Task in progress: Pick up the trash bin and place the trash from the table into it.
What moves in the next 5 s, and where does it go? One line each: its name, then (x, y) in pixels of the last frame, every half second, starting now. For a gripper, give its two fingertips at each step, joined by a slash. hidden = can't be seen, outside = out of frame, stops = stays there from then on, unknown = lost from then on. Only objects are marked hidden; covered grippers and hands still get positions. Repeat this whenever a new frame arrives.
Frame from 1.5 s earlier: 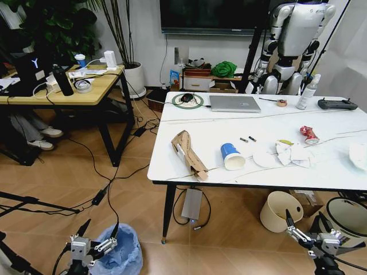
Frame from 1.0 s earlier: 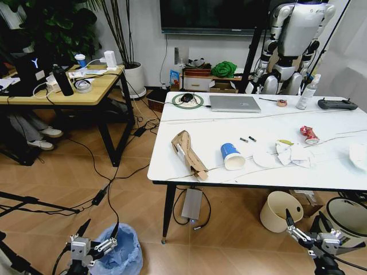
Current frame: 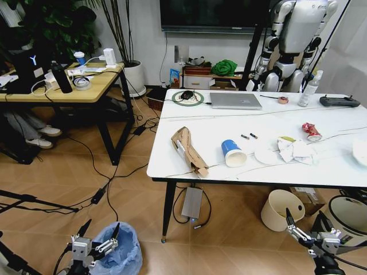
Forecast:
trash bin with blue liner: (116, 250) (115, 249) (114, 247) (113, 246) (112, 245) (111, 244) (109, 242) (107, 241) (105, 240) (103, 239) (100, 237)
crumpled brown cardboard package: (189, 151) (189, 147) (189, 143) (190, 138) (190, 134) (190, 130) (191, 125) (191, 120) (191, 115) (192, 109) (192, 104)
robot's left gripper: (92, 222)/(117, 224) (92, 222)/(117, 224) (92, 222)/(117, 225) (91, 223)/(116, 225) (90, 223)/(116, 225) (91, 223)/(116, 226) (91, 224)/(116, 226) (89, 225)/(115, 227) (94, 226)/(119, 228) (94, 227)/(119, 229) (92, 230)/(118, 231)
robot's right gripper: (318, 212)/(290, 211) (318, 211)/(290, 210) (318, 212)/(289, 210) (318, 212)/(289, 210) (318, 212)/(289, 210) (317, 212)/(289, 210) (316, 210)/(288, 209) (310, 208)/(283, 208) (309, 212)/(281, 211) (304, 211)/(277, 209) (301, 208)/(275, 207)

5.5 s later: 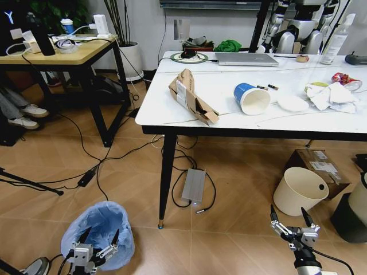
crumpled brown cardboard package: (193, 97) (193, 91) (193, 84) (193, 80) stops
robot's left gripper: (91, 229)/(117, 231) (91, 229)/(117, 230) (91, 229)/(117, 231) (87, 230)/(113, 231) (51, 229)/(80, 226) (35, 240)/(63, 233) (43, 237)/(69, 229) (48, 237)/(72, 227) (56, 236)/(79, 226) (59, 239)/(79, 230) (70, 237)/(77, 234)
robot's right gripper: (300, 209)/(274, 207) (301, 209)/(274, 207) (301, 209)/(274, 207) (297, 207)/(271, 205) (292, 207)/(267, 203) (285, 215)/(260, 212) (269, 216)/(246, 216) stops

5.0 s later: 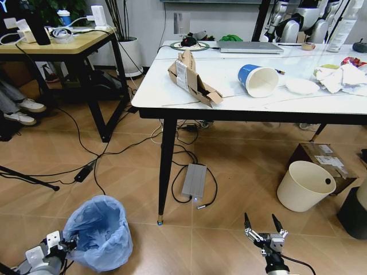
trash bin with blue liner: (97, 234) (110, 237) (122, 240) (134, 242) (144, 239) (156, 241) (159, 242) (161, 243) (159, 243) stops
crumpled brown cardboard package: (194, 79) (194, 79) (194, 79) (194, 79) (194, 79) (194, 80) (193, 84) (193, 89) (192, 94) (192, 101) (192, 108)
robot's left gripper: (70, 237)/(77, 234) (73, 236)/(73, 236) (92, 232)/(92, 232) (115, 225)/(115, 225) (122, 218)/(122, 218) (137, 223)/(137, 223) (140, 224)/(140, 224) (142, 225)/(142, 225) (136, 226)/(137, 226) (132, 228)/(132, 228) (133, 228)/(133, 228)
robot's right gripper: (271, 215)/(247, 215) (270, 215)/(246, 215) (271, 216)/(247, 216) (274, 217)/(249, 218) (278, 221)/(253, 222) stops

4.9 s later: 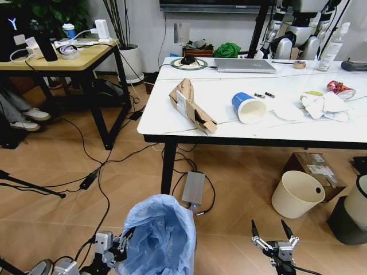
crumpled brown cardboard package: (192, 107) (192, 112) (191, 118) (190, 123) (190, 127) (190, 132) (190, 137) (189, 141) (189, 145) (189, 148) (189, 153)
robot's right gripper: (280, 221)/(254, 223) (290, 220)/(263, 220) (310, 217)/(280, 217) (312, 212)/(282, 212) (309, 212)/(279, 212) stops

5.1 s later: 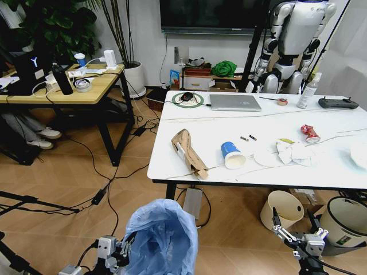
trash bin with blue liner: (160, 247) (153, 241) (149, 249) (145, 249) (143, 249) (143, 248) (143, 247) (145, 247) (150, 244) (155, 239) (159, 234)
crumpled brown cardboard package: (189, 154) (188, 155) (189, 154) (189, 154) (189, 154) (189, 154) (189, 152) (189, 147) (193, 134) (194, 110) (196, 119)
robot's left gripper: (135, 232)/(135, 232) (127, 227)/(127, 227) (122, 234)/(122, 234) (118, 236)/(118, 236) (114, 236)/(114, 236) (114, 235)/(114, 235) (115, 235)/(115, 235) (116, 235)/(116, 235) (123, 231)/(123, 231) (129, 224)/(129, 224) (137, 216)/(137, 216)
robot's right gripper: (306, 211)/(276, 210) (325, 184)/(292, 180) (278, 152)/(250, 158) (237, 143)/(213, 149) (198, 145)/(177, 152) (200, 152)/(180, 158) (196, 161)/(185, 165) (193, 165)/(192, 165) (203, 144)/(203, 144) (212, 128)/(212, 128) (221, 138)/(221, 138)

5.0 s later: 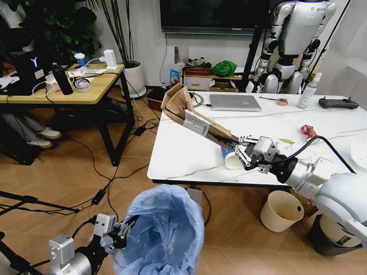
trash bin with blue liner: (159, 234) (165, 226) (173, 223) (182, 226) (180, 228) (178, 231) (174, 231) (170, 231) (163, 228) (159, 227) (163, 230)
crumpled brown cardboard package: (196, 119) (204, 123) (207, 121) (201, 124) (171, 142) (146, 162) (148, 171) (150, 179) (150, 190) (161, 215) (174, 225)
robot's left gripper: (137, 216)/(137, 216) (142, 205)/(142, 205) (149, 198)/(149, 198) (161, 201)/(161, 201) (158, 204)/(158, 204) (156, 207)/(156, 207) (153, 208)/(153, 208) (147, 210)/(147, 210) (142, 207)/(142, 207) (136, 202)/(136, 202) (139, 207)/(139, 207)
robot's right gripper: (221, 138)/(221, 138) (231, 144)/(231, 144) (230, 139)/(230, 140) (232, 140)/(232, 140) (200, 168)/(200, 168) (175, 184)/(175, 184) (178, 194)/(178, 194) (182, 198)/(182, 198) (183, 203)/(182, 207) (191, 193)/(183, 218) (227, 137)/(207, 156)

